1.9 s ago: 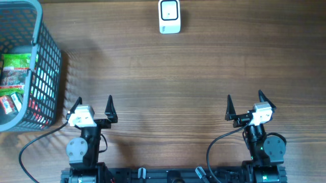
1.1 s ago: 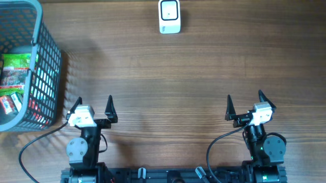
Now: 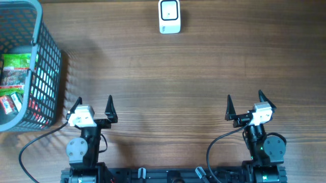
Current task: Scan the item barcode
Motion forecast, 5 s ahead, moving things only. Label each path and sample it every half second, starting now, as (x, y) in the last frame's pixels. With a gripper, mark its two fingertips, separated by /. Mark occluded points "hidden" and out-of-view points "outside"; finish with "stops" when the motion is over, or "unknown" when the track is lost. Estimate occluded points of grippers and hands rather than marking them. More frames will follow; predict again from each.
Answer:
robot's left gripper: (82, 98)/(109, 96) (82, 98)/(109, 96) (82, 98)/(109, 96) (82, 98)/(109, 96) (82, 98)/(109, 96) (87, 100)/(111, 98) (53, 55)/(89, 49) outside/(9, 28) outside/(8, 60) (27, 91)/(41, 70) (42, 91)/(49, 78)

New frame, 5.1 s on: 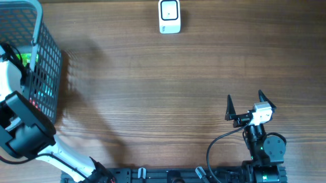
teal wipes packet: (41, 85) (23, 81) (25, 87) (25, 87) (25, 87) (24, 86) (15, 39) (139, 65) (172, 85) stops
robot's left gripper: (42, 88)/(45, 81) outside outside/(11, 37) (10, 87)/(30, 68) (20, 95)/(40, 78) (26, 93)/(30, 90) (24, 46)/(27, 43) (138, 71)/(142, 70) (149, 88)/(170, 86) (167, 84)/(168, 84) (171, 87)/(171, 87)

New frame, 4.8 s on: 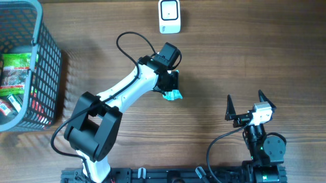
teal wipes packet: (172, 85) (174, 86) (170, 89) (171, 89) (170, 88) (169, 88) (169, 89) (169, 90) (169, 90) (168, 90) (177, 90)
robot's left gripper: (171, 87)/(171, 87) (173, 90)/(181, 90) (158, 80)/(171, 80) (161, 97)/(166, 97) (152, 101)/(157, 100) (161, 96)/(161, 96) (156, 92)/(162, 92) (161, 86)/(171, 87) (167, 91)/(182, 92) (160, 81)/(162, 81) (163, 91)/(165, 91)

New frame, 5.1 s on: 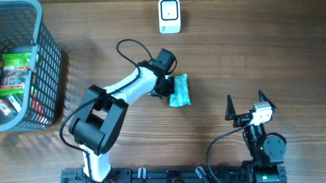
teal wipes packet: (179, 90) (189, 90) stops
small red and white box: (5, 107) (5, 107) (5, 107) (5, 107) (5, 107) (5, 107) hidden hidden hidden (84, 49) hidden
slim green and white box: (16, 103) (16, 103) (16, 103) (16, 103) (16, 103) (16, 103) (16, 103) (15, 103) (34, 70) (97, 59) (150, 86)
robot's left gripper: (168, 93)/(170, 93) (175, 86)/(179, 86) (111, 31)/(129, 25) outside (0, 107)/(19, 86) outside/(14, 95) (9, 117)/(23, 100) (14, 110)/(21, 100) outside (91, 58)/(104, 54) (159, 91)/(169, 91)

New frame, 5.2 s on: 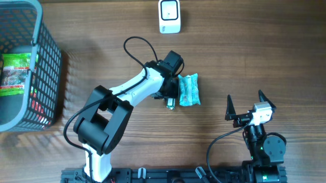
long red sachet: (38, 108) (38, 108) (38, 108) (38, 108) (39, 108) (38, 102) (23, 69) (74, 77) (142, 95) (156, 98) (156, 98)
robot's left gripper: (165, 95)/(176, 95) (156, 80)/(179, 79) (2, 56)/(26, 32) (22, 105)/(33, 90) (35, 110)/(43, 101) (38, 108)/(38, 108) (5, 62)/(5, 61) (92, 55)/(92, 55) (153, 93)/(154, 93) (145, 87)/(158, 84) outside/(20, 16)

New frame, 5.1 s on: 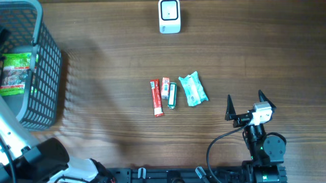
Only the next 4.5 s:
green snack bag: (18, 75) (18, 75) (18, 75) (18, 75) (7, 68) (38, 58) (140, 87) (142, 91) stops
robot's left gripper: outside/(1, 30) outside/(7, 52) (16, 86)/(23, 64) (22, 87)/(26, 73) (7, 71)/(8, 71) (51, 66)/(51, 66) (134, 94)/(135, 93) (123, 86)/(137, 79) (138, 101)/(138, 101) (139, 88)/(139, 88)

